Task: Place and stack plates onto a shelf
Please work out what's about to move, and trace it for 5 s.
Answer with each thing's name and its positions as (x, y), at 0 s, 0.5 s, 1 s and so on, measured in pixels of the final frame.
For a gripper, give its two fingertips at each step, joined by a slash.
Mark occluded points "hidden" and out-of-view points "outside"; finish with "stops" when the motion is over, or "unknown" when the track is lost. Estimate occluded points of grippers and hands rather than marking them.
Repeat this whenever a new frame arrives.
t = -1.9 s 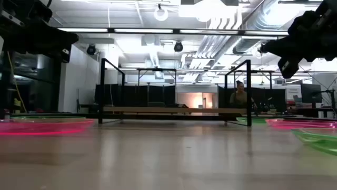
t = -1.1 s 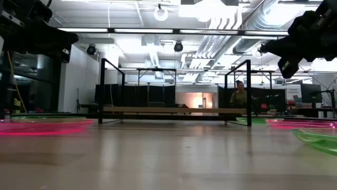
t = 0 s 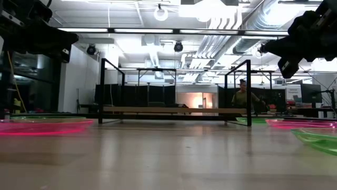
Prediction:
robot's right gripper: (266, 49)/(266, 49) (266, 49)/(266, 49) (266, 49)/(266, 49) (265, 49)/(265, 49) (259, 45)/(259, 45) (267, 57)/(268, 58) (280, 100)/(291, 102) (277, 113)/(289, 115) (277, 116)/(289, 118) (277, 120)/(288, 123) (280, 118)/(281, 119)

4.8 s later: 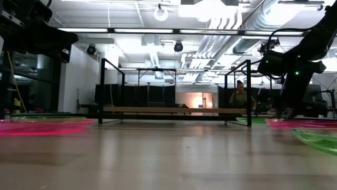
translucent green plate: (256, 120) (254, 120) (252, 120) (251, 118) (249, 112) (241, 89) (232, 67) (220, 58) (202, 69) (203, 77) (208, 86)
robot's right gripper: (280, 119)/(284, 120) (277, 118)/(282, 119) (271, 121)/(277, 123) (270, 122)/(271, 123) (274, 107)/(274, 107) (282, 87)/(282, 87) (269, 53)/(269, 53) (222, 44)/(222, 44) (203, 58)/(203, 58) (210, 74)/(210, 74) (211, 74)/(211, 74)

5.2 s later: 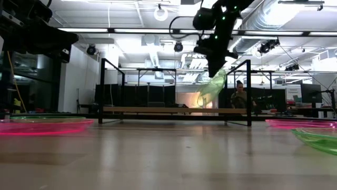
translucent green plate: (211, 89) (199, 105) (199, 105) (202, 105) (204, 106) stops
robot's left gripper: (78, 39)/(78, 39) (78, 39)/(78, 39) (78, 39)/(78, 39) (78, 39)/(78, 39) (78, 39)/(78, 39) (78, 39)/(78, 39) (78, 39)/(78, 39) (78, 39)/(78, 39) (81, 37)/(81, 37) (84, 18)/(84, 18) (103, 50)/(99, 45)
robot's right gripper: (211, 78)/(211, 78) (211, 84)/(211, 84) (170, 91)/(170, 91) (170, 99)/(170, 99) (173, 104)/(173, 104) (178, 90)/(178, 90) (222, 43)/(222, 43) (237, 23)/(237, 23) (237, 20)/(237, 20) (233, 27)/(233, 27) (232, 23)/(232, 23)

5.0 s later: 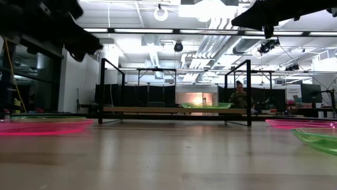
translucent pink plate: (43, 127) (43, 127) (43, 127) (46, 126) (57, 117) (92, 104) (141, 91) (156, 86) (150, 86) (150, 91) (149, 95)
robot's left gripper: (103, 50)/(99, 45) (106, 95)/(94, 91) (102, 114)/(86, 115) (99, 129)/(82, 131) (102, 129)/(97, 130) (129, 108)/(129, 108) (158, 74)/(158, 74) (163, 62)/(163, 62) (149, 72)/(149, 72) (147, 78)/(147, 78) (147, 84)/(147, 84)
robot's right gripper: (232, 23)/(232, 23) (232, 25)/(232, 25) (232, 28)/(232, 28) (231, 33)/(231, 33) stops

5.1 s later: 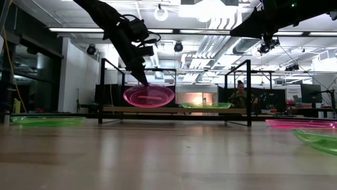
translucent pink plate: (149, 96) (149, 100) (149, 104) stops
translucent green plate: (336, 141) (336, 141) (336, 141) (336, 141) (336, 141) (336, 141) (336, 141) (336, 141) (336, 141) (326, 138) (261, 100)
robot's left gripper: (146, 86)/(146, 86) (146, 86)/(146, 86) (151, 72)/(151, 71) (145, 16)/(143, 10) (129, 22)/(127, 17) (128, 23)/(125, 18) stops
robot's right gripper: (230, 34)/(230, 34) (230, 34)/(230, 34) (229, 30)/(229, 30) (230, 31)/(230, 31) (226, 18)/(226, 21) (325, 97)/(329, 105) outside outside outside outside (281, 80)/(281, 80)

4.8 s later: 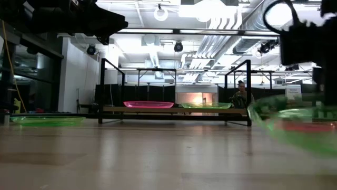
translucent green plate: (309, 125) (191, 62) (194, 52) (223, 54) (253, 56) (267, 73) (264, 88) (253, 88) (246, 89) (239, 90) (232, 93)
robot's right gripper: (326, 102)/(326, 102) (213, 64)/(213, 64) (215, 46)/(215, 46) (240, 25)/(240, 25) (272, 27)/(272, 27) (283, 65)/(283, 65) (277, 77)/(277, 77) (272, 75)/(272, 75) (265, 75)/(265, 75) (254, 79)/(254, 79) (246, 82)/(246, 82)

